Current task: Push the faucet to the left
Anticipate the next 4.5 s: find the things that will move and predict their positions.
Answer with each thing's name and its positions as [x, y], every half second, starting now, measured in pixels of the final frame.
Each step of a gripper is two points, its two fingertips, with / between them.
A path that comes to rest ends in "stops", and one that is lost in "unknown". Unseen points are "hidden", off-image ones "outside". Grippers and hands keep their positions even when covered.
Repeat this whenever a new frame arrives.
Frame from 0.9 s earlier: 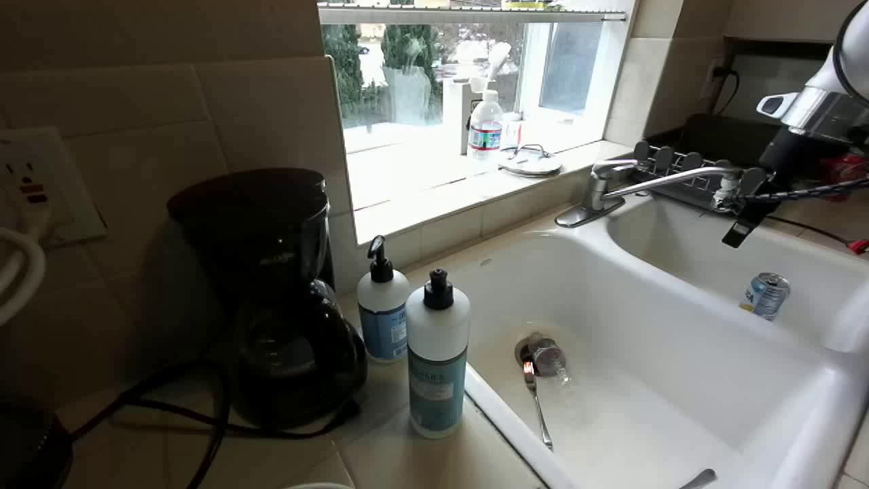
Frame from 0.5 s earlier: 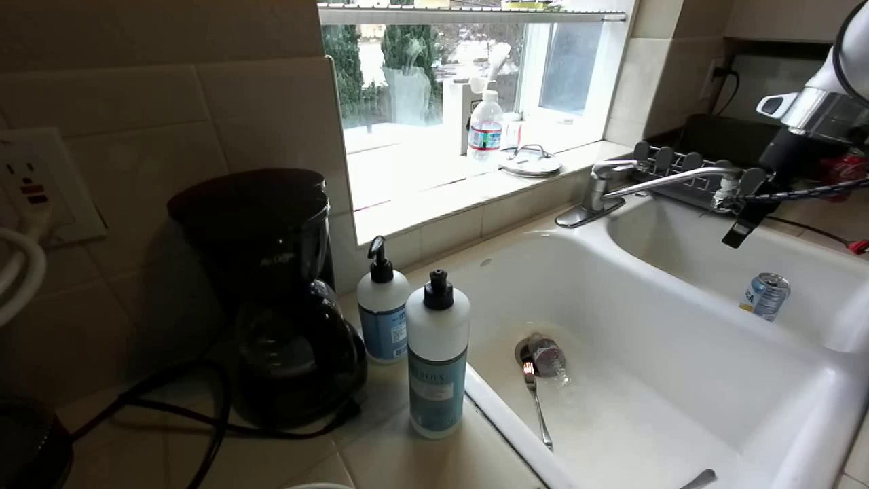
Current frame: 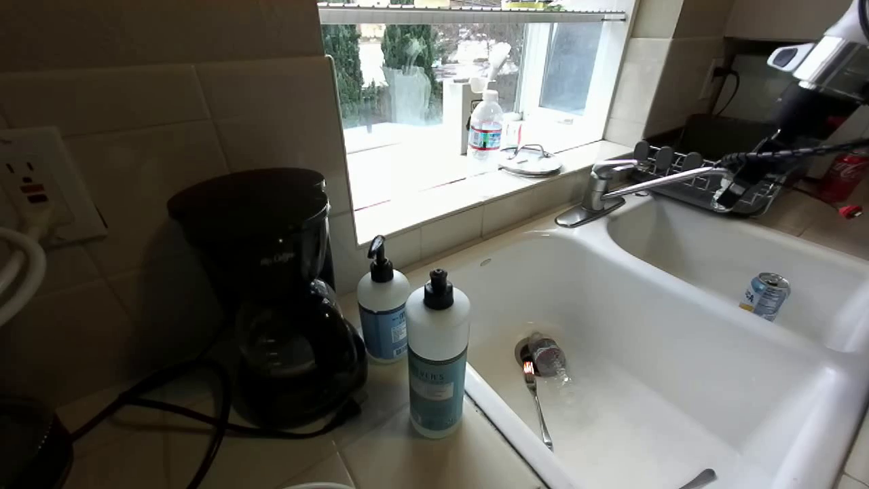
chrome faucet spout: [682, 181] [682, 181] [682, 181] [682, 181] [682, 181] [672, 183] [652, 186] [636, 187] [620, 188] [607, 189]
gripper: [734, 191]/[723, 203] [760, 127]/[742, 137] [771, 147]/[747, 153] [737, 170]/[717, 174] [714, 175]/[701, 180] [705, 178]/[703, 186] [675, 186]/[683, 196] [639, 188]/[648, 196] [615, 187]/[624, 192] [658, 168]/[676, 170]

